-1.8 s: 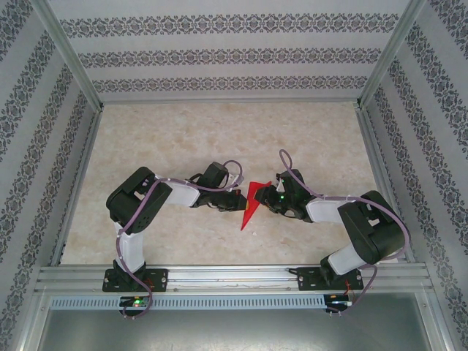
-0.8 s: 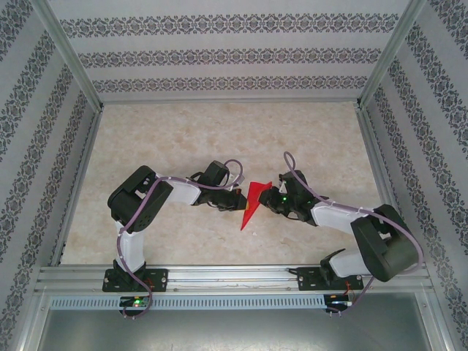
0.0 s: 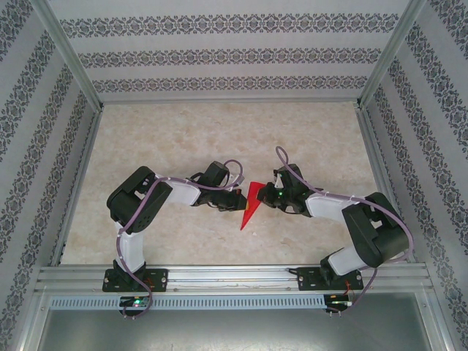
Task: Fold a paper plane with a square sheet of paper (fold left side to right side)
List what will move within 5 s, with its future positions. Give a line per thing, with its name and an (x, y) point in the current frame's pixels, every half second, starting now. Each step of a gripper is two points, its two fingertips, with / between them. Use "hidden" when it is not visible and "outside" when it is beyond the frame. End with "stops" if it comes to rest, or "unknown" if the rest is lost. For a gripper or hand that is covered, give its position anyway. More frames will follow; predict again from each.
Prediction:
robot's left gripper: (247, 207)/(247, 207) (246, 207)/(246, 207) (247, 207)/(247, 207) (242, 205)/(245, 204) (237, 198)/(238, 198) (251, 207)/(252, 207) (250, 213)/(250, 213) (248, 217)/(248, 216) (247, 218)/(247, 218) (242, 221)/(242, 221) (239, 222)/(239, 222)
robot's right gripper: (257, 197)/(258, 197) (258, 197)/(259, 197) (258, 198)/(259, 199) (258, 199)/(258, 199) (258, 199)/(258, 199) (258, 199)/(258, 199) (258, 199)/(258, 199) (257, 199)/(257, 199) (257, 196)/(257, 196) (257, 202)/(257, 202) (245, 209)/(245, 209)

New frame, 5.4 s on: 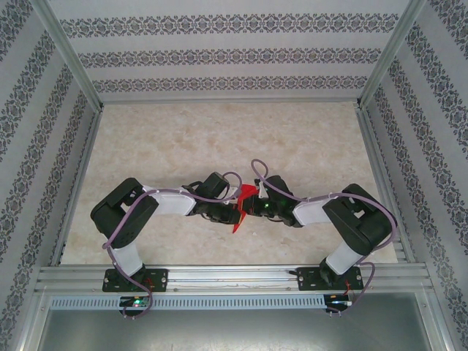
robot's right gripper: (242, 206)/(242, 206) (242, 205)/(242, 205) (247, 195)/(247, 195) (248, 194)/(248, 194) (260, 181)/(260, 181) (269, 173)/(269, 173) (246, 199)/(246, 200) (241, 204)/(242, 204) stops

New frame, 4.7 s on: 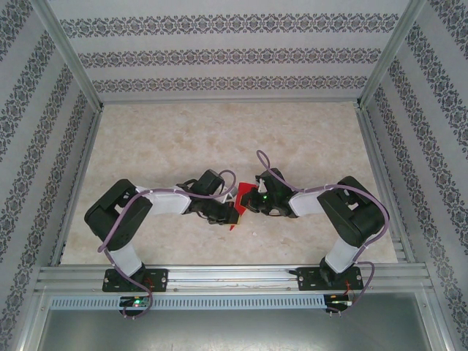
robot's left gripper: (239, 223)/(239, 223) (237, 226)/(237, 226) (236, 227)/(236, 227) (232, 231)/(232, 231) (233, 222)/(233, 222) (235, 224)/(235, 224) (235, 224)/(235, 224) (235, 223)/(235, 223) (243, 213)/(243, 213) (240, 218)/(240, 218) (237, 221)/(237, 221)

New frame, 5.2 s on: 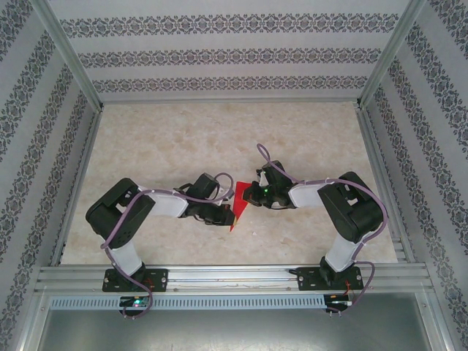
robot's left gripper: (235, 224)/(235, 224) (229, 229)/(229, 229) (238, 218)/(238, 218) (238, 221)/(238, 221) (233, 227)/(233, 227) (228, 233)/(228, 233) (221, 208)/(224, 208) (205, 197)/(213, 198) (199, 193)/(210, 195) (195, 191)/(208, 193) (187, 187)/(203, 188)
robot's right gripper: (244, 198)/(244, 198) (244, 199)/(244, 199) (244, 199)/(244, 199) (244, 199)/(244, 199) (244, 199)/(244, 199) (244, 199)/(244, 199) (245, 198)/(245, 198) (243, 196)/(243, 196) (242, 196)/(242, 196) (239, 189)/(242, 189) (235, 193)/(250, 192)

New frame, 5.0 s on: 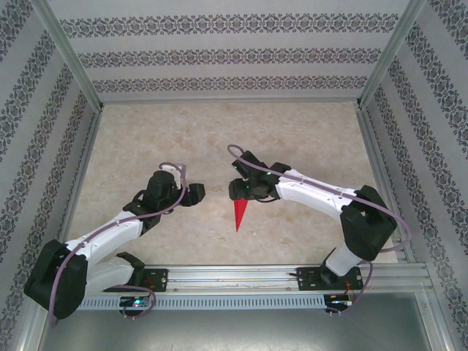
red folded paper: (241, 200) (241, 200) (241, 200) (244, 195) (234, 194) (227, 200) (230, 201) (229, 201) (225, 200) (225, 200) (229, 201)
robot's left gripper: (187, 187)/(203, 188) (183, 187)/(199, 187) (183, 187)/(198, 187) (181, 185)/(198, 185) (179, 184)/(196, 183) (179, 181)/(196, 181) (179, 182)/(196, 181) (178, 182)/(196, 181) (178, 182)/(196, 181) (180, 185)/(197, 183) (183, 185)/(199, 184)
robot's right gripper: (235, 193)/(250, 192) (232, 196)/(245, 195) (242, 197)/(244, 197) (249, 191)/(249, 191) (243, 191)/(243, 191) (238, 199)/(238, 199) (240, 199)/(240, 200) (240, 198)/(244, 199) (240, 197)/(246, 198) (224, 195)/(237, 195) (238, 201)/(243, 201)

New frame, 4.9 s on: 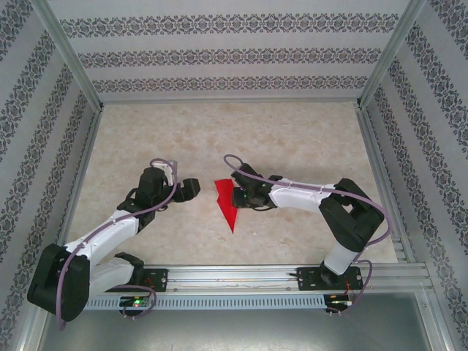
red folded paper: (228, 201) (234, 203) (234, 203) (235, 203) (237, 203) (237, 203) (237, 203) (236, 203) (239, 196) (244, 184) (251, 170)
robot's left gripper: (180, 185)/(197, 183) (199, 190)/(211, 188) (215, 198)/(222, 195) (223, 199)/(228, 197) (228, 196)/(234, 194) (228, 196)/(234, 194) (228, 196)/(234, 194) (228, 196)/(234, 194) (212, 182)/(222, 180) (176, 173)/(193, 172) (168, 178)/(188, 176)
robot's right gripper: (236, 201)/(241, 201) (241, 201)/(245, 201) (243, 202)/(247, 202) (243, 202)/(247, 202) (244, 200)/(252, 200) (236, 206)/(245, 207) (234, 209)/(240, 210) (234, 211)/(237, 211) (236, 211)/(236, 211) (249, 180)/(249, 180) (250, 178)/(250, 178)

